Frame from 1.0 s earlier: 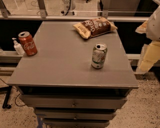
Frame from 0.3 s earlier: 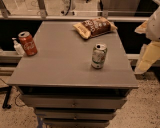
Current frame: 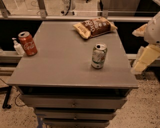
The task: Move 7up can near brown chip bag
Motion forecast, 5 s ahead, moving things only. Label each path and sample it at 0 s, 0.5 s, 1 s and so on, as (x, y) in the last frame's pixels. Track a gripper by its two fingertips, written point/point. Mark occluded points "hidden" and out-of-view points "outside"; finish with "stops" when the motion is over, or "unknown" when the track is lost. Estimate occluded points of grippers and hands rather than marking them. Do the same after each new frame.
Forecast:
7up can: (99, 56) (99, 56) (99, 56) (99, 56) (99, 56) (98, 56) (100, 55) (106, 48) (108, 43) (110, 31) (111, 24)
robot gripper with yellow fingers: (132, 72)/(133, 33) (125, 72)/(127, 37) (117, 70)/(120, 39) (106, 68)/(110, 41) (94, 65)/(98, 43) (92, 60)/(95, 47) (94, 58)/(97, 47) (100, 51)/(103, 40) (102, 47)/(105, 35) (103, 34)/(106, 24) (104, 26)/(108, 18)

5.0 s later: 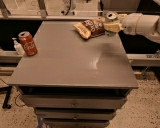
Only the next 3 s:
7up can: (111, 24) (110, 25) (110, 25) (110, 26) (111, 28) stops
robot gripper with yellow fingers: (104, 26)/(108, 18) (104, 25)/(108, 19) (104, 25)/(108, 20) (104, 26)/(109, 21) (105, 27)/(110, 22) (104, 29)/(110, 22) (102, 33)/(110, 22)

